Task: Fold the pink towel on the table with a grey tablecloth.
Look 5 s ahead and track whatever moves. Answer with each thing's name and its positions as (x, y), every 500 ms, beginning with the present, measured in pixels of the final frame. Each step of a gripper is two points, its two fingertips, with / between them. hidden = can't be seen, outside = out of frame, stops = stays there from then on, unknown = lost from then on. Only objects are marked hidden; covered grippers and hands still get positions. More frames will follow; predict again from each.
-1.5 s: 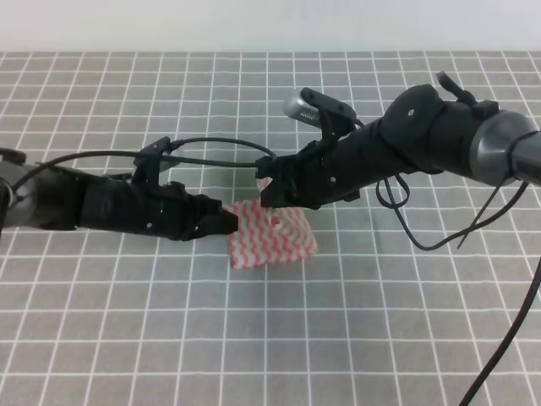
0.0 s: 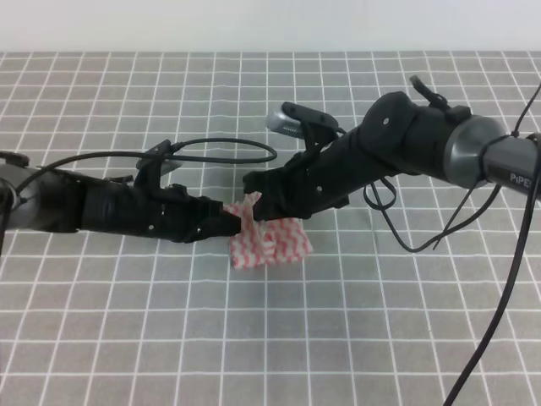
left gripper: (240, 229)/(240, 221) (232, 217)/(232, 209) (224, 205)/(224, 197) (223, 199)/(222, 191) (227, 204)/(227, 195) (234, 221)/(234, 209) (240, 237)/(241, 222) (240, 218)/(240, 207) (239, 206)/(240, 197) (240, 204)/(240, 194) (238, 190)/(238, 181)
right gripper: (256, 217)/(254, 210) (251, 217)/(249, 209) (246, 216)/(244, 208) (245, 218)/(242, 211) (251, 222)/(249, 215) (267, 226)/(265, 219) (283, 230)/(281, 222) (290, 237)/(287, 229) (296, 247)/(293, 239) (301, 257)/(296, 249) (299, 236)/(295, 228)

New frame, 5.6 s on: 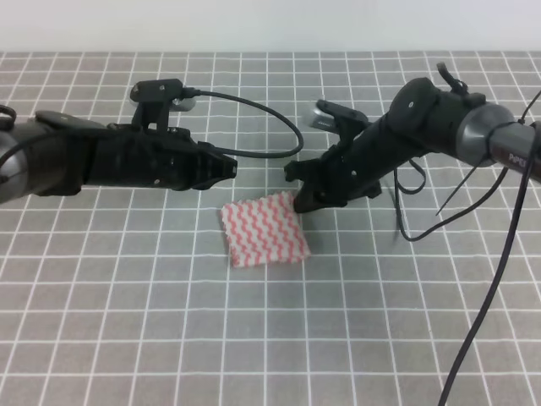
left gripper: (235, 173)/(236, 164) (240, 185)/(241, 175) (245, 198)/(247, 188) (252, 208)/(253, 199) (258, 220)/(260, 211) (245, 203)/(248, 193) (152, 193)/(151, 180) (51, 256)/(41, 243) (32, 336)/(18, 325) (43, 350)/(30, 339) (43, 350)/(30, 339)
right gripper: (298, 211)/(294, 203) (290, 222)/(287, 215) (290, 224)/(287, 217) (294, 221)/(290, 213) (296, 222)/(292, 215) (307, 212)/(304, 204) (345, 178)/(340, 166) (407, 194)/(406, 176) (467, 233)/(470, 212) outside outside

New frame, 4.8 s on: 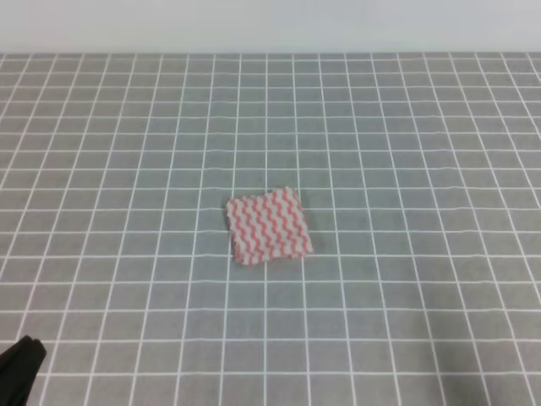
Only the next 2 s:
left gripper: (43, 350)/(30, 339) (43, 350)/(30, 339) (43, 350)/(30, 339) (36, 346)/(24, 335) (30, 342)/(17, 332)

